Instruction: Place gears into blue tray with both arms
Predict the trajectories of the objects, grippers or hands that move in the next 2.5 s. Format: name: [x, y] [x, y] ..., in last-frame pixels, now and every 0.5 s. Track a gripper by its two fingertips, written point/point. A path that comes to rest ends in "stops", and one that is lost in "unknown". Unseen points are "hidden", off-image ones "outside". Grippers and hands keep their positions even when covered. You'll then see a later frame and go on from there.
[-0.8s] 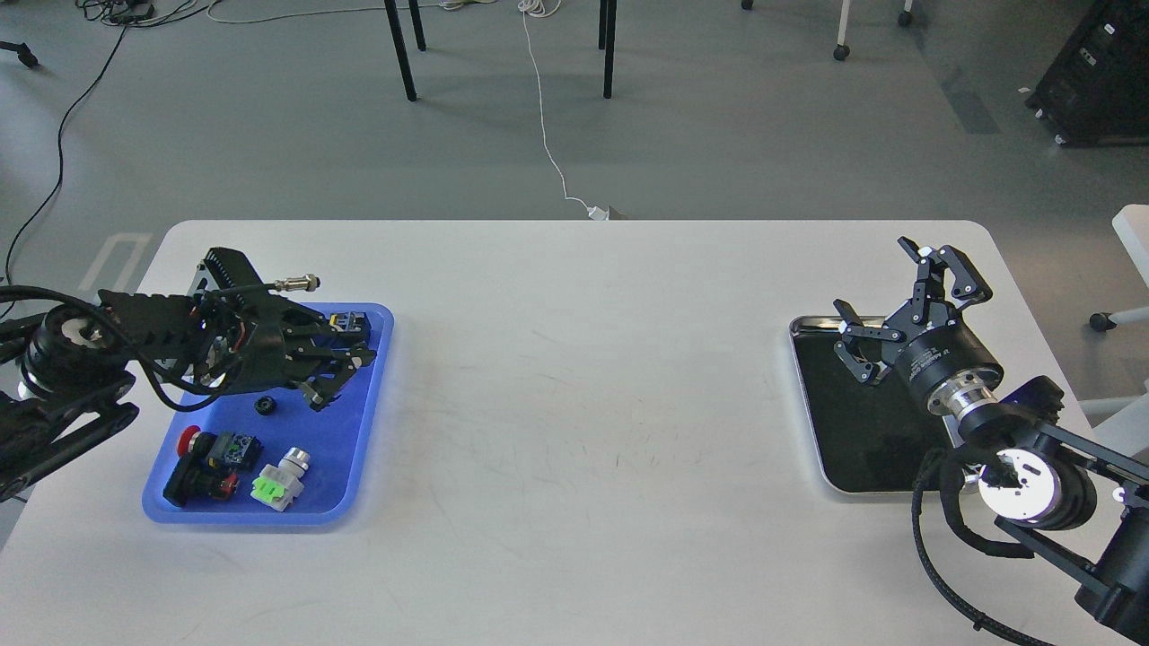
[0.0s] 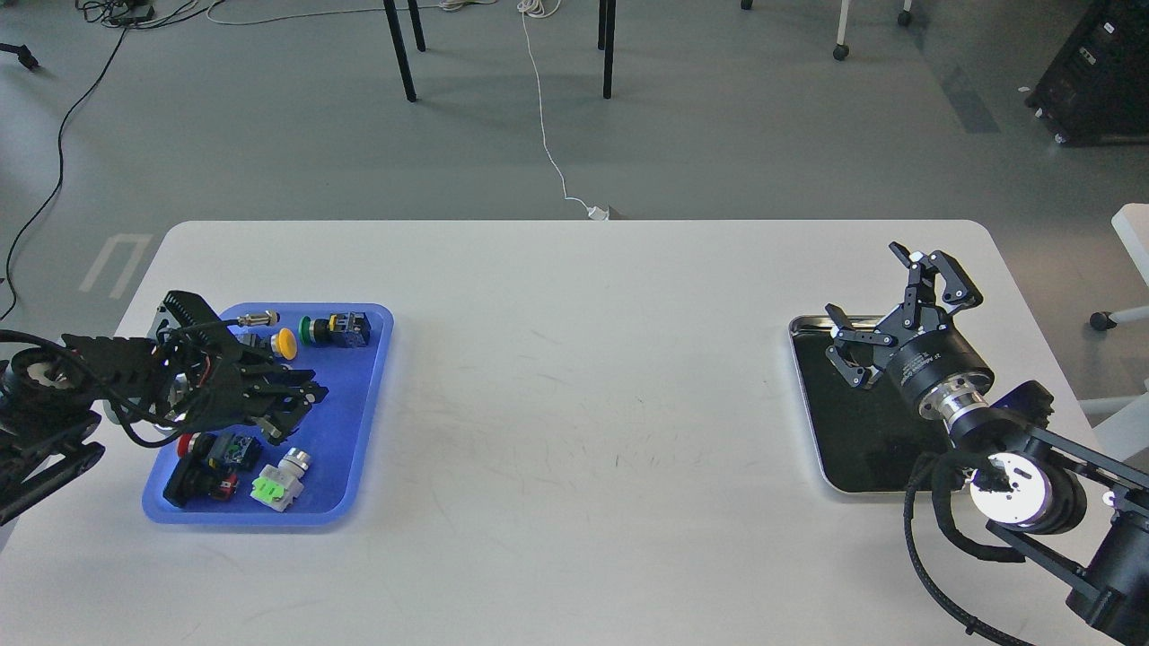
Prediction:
robot's left gripper: [329, 406]/[298, 371] [348, 331]/[302, 282] [395, 172]/[392, 216] [302, 169]/[350, 222] [315, 196]/[371, 247] [326, 205]/[384, 255]

